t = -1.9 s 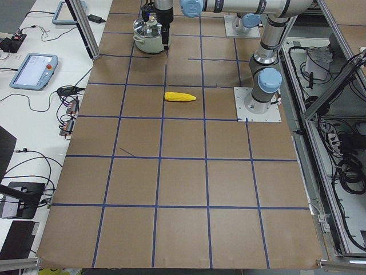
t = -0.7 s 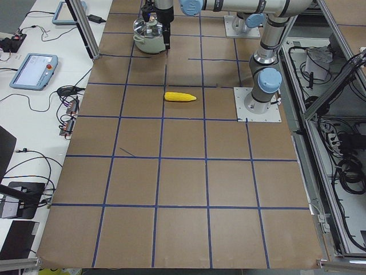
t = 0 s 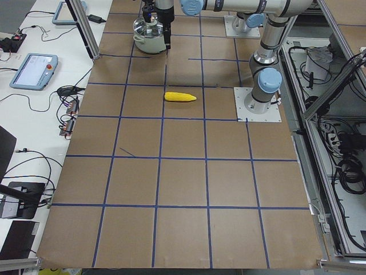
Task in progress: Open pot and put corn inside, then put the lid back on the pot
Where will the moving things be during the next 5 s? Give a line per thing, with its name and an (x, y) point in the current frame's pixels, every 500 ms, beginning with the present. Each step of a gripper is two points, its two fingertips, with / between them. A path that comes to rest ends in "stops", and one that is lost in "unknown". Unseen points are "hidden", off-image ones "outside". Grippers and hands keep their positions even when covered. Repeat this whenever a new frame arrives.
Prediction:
yellow corn cob: (180, 97) (180, 97) (180, 97) (180, 97) (180, 97) (180, 97) (180, 97) (180, 97) (176, 88) (172, 76) (166, 62)
glass pot lid: (151, 26) (151, 26) (151, 25) (152, 16) (154, 5) hidden hidden hidden hidden hidden hidden
robot's left gripper: (169, 49)/(168, 38) (169, 49)/(169, 38) (170, 49)/(170, 38) (170, 50)/(170, 38) (169, 54)/(170, 43) (168, 80)/(170, 68) (171, 97)/(173, 86) (175, 103)/(177, 93) (176, 100)/(177, 95) (170, 83)/(170, 80) (158, 54)/(158, 51)
robot's right gripper: (150, 23)/(149, 15) (150, 24)/(150, 16) (152, 24)/(151, 18) (153, 21)/(153, 16) (155, 4)/outside outside outside outside outside outside outside

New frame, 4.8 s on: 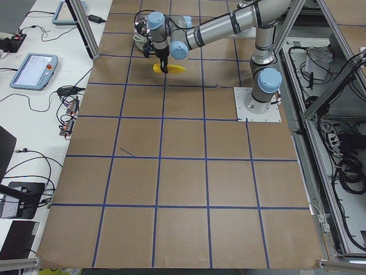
yellow corn cob: (169, 69) (161, 47) (153, 27) (150, 27) (151, 30) stops
robot's left gripper: (162, 63)/(162, 60) (153, 39)/(153, 35) (150, 31)/(150, 28) (148, 31)/(148, 28) (148, 33)/(149, 25) (143, 33)/(145, 23) (145, 39)/(148, 29) (158, 44)/(160, 33) (165, 43)/(166, 32) (165, 47)/(167, 35) (167, 48)/(168, 36)
robot's right gripper: outside outside outside outside outside outside outside (154, 14)/(154, 10) (154, 22)/(153, 18) stops

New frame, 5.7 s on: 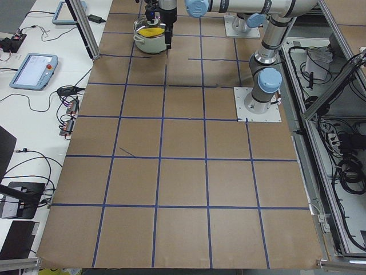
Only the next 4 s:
robot's right gripper: (153, 23)/(152, 19) (152, 23)/(151, 18) (151, 23)/(150, 18) (151, 23)/(150, 19) (150, 23)/(149, 15) (154, 15)/(153, 7) outside outside outside

